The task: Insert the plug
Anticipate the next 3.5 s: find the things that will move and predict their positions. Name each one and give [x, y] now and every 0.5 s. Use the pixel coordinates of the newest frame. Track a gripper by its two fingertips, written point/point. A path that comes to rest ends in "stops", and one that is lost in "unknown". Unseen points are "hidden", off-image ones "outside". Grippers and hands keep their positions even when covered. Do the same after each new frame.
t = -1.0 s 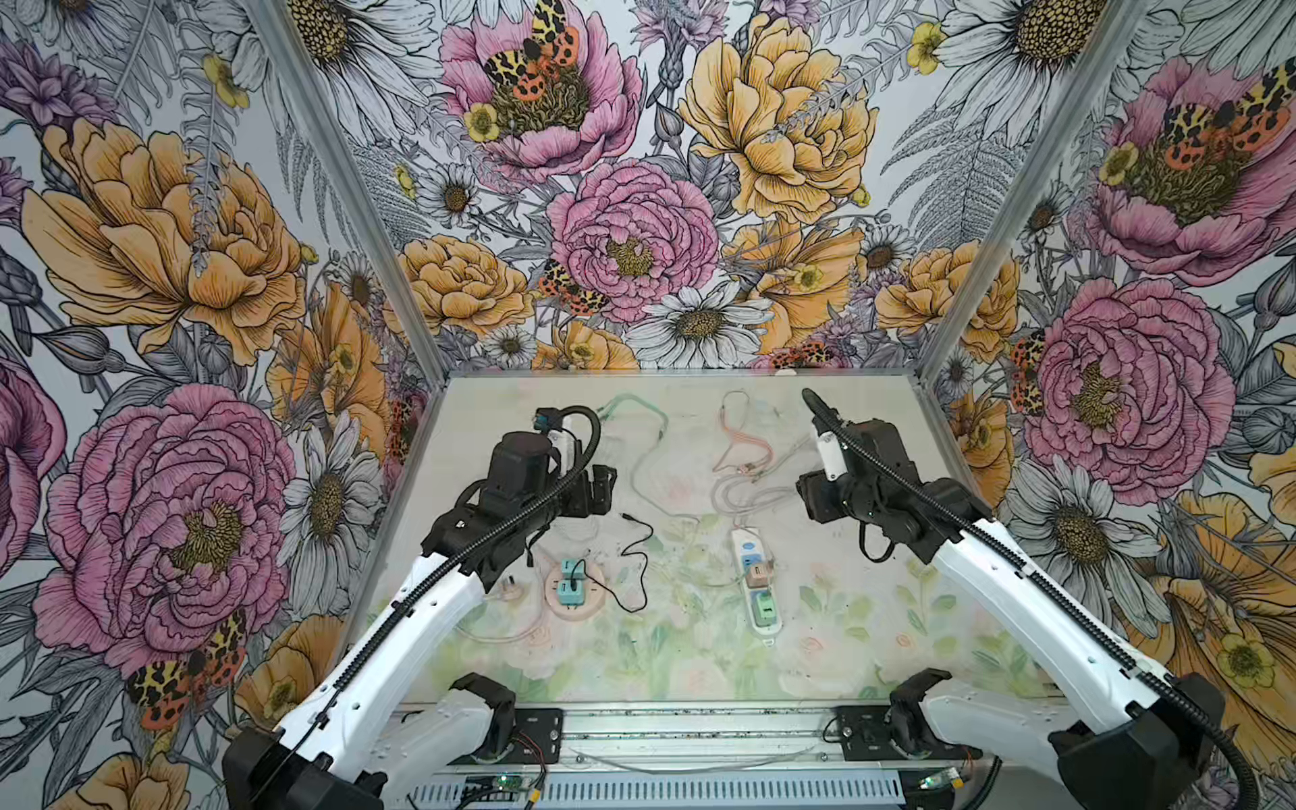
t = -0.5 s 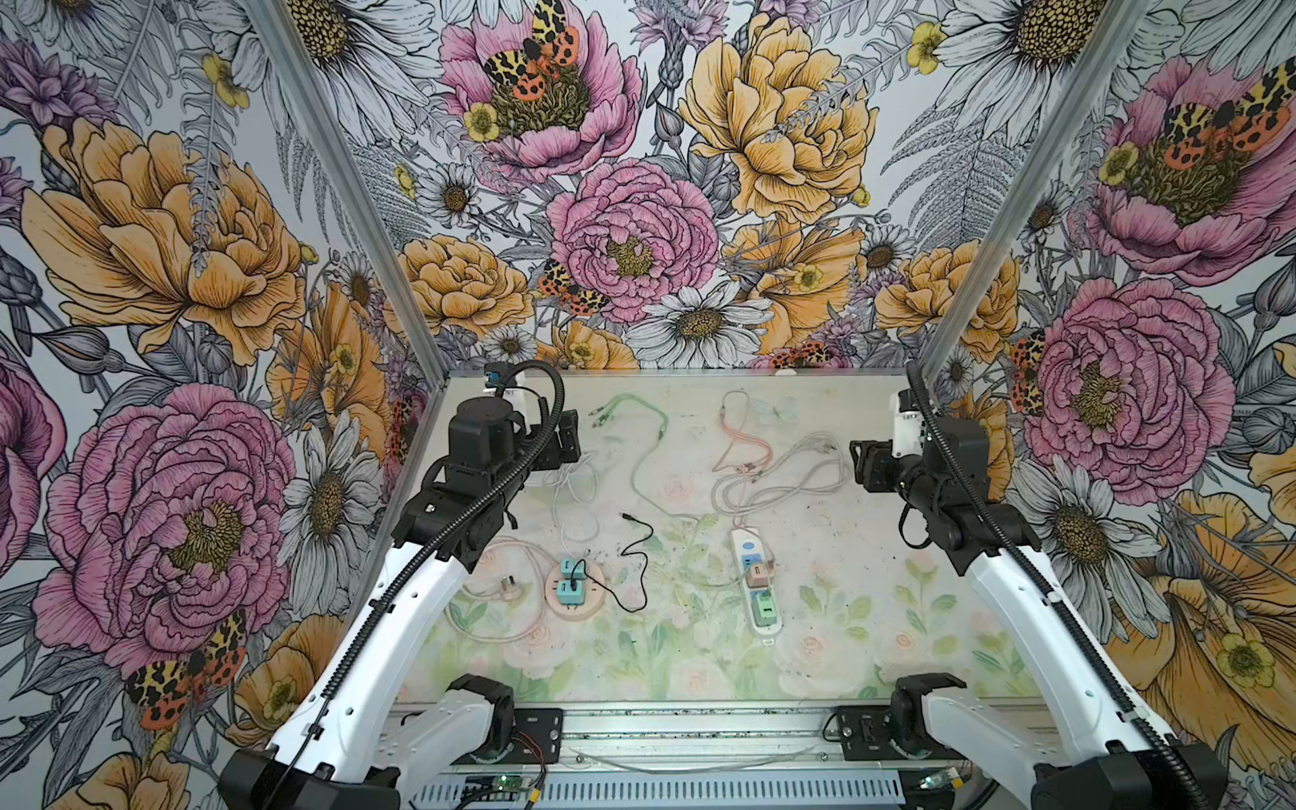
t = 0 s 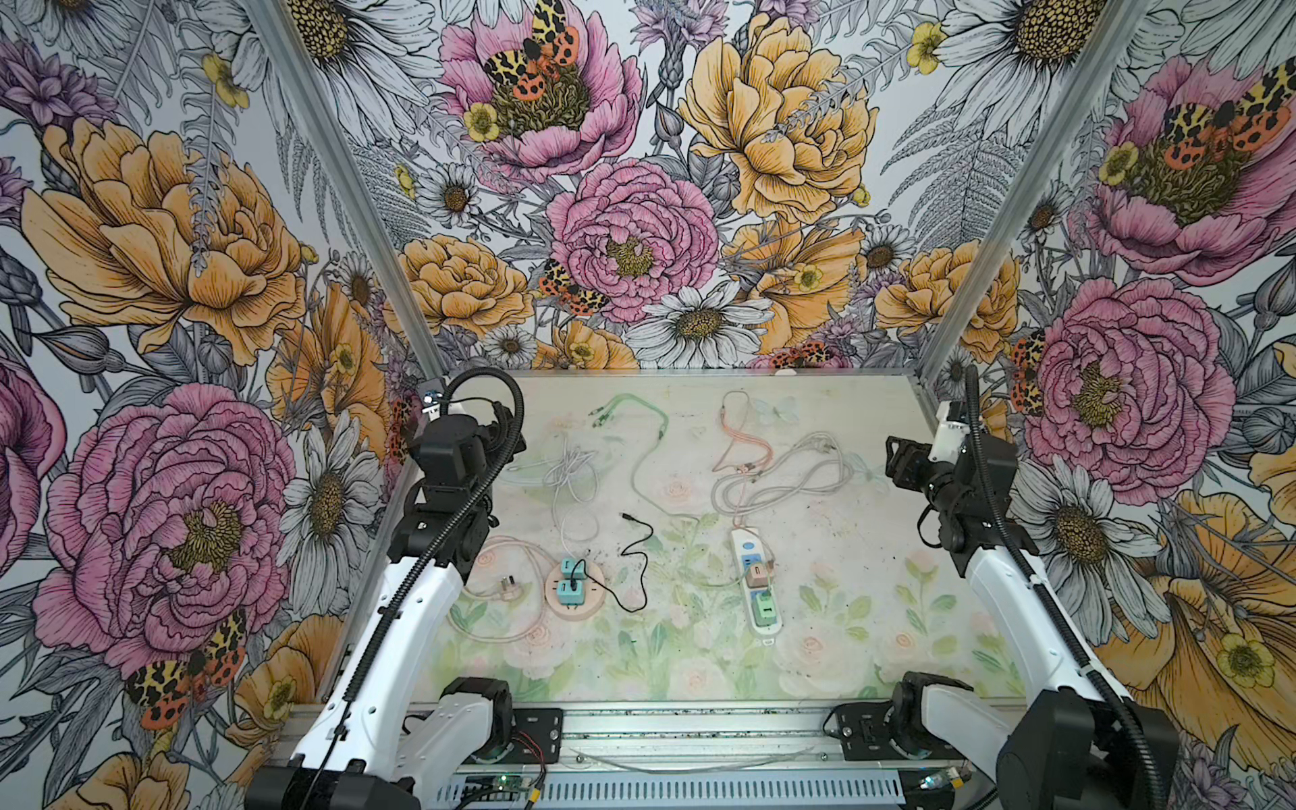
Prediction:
robot's left gripper: [443, 428]/[502, 408] [442, 463]/[496, 443] [454, 478]/[506, 461] [480, 477]/[531, 467] stops
robot's right gripper: [887, 439]/[920, 447] [871, 466]/[902, 472] [863, 464]/[895, 470] [852, 461]/[898, 466] [833, 465]/[879, 464] [828, 474]/[875, 471] [841, 468]/[890, 470] [843, 467]/[893, 471]

